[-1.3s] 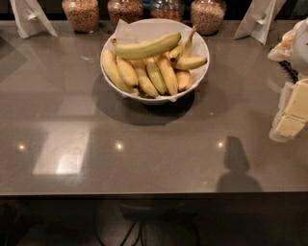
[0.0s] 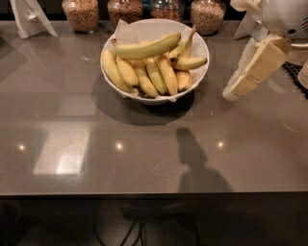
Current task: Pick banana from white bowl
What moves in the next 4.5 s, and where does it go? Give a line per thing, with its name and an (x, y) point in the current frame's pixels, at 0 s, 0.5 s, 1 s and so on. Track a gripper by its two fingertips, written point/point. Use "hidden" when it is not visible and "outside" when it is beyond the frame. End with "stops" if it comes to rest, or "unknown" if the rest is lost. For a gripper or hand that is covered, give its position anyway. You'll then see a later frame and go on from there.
robot gripper: (229, 97)/(232, 4) (209, 86)/(218, 0) (209, 86)/(217, 0) (191, 82)/(192, 2) (172, 77)/(167, 4) (155, 71)/(148, 11) (150, 68)/(144, 20) (148, 67)/(144, 26) (148, 65)/(145, 31) (150, 60)/(147, 36)

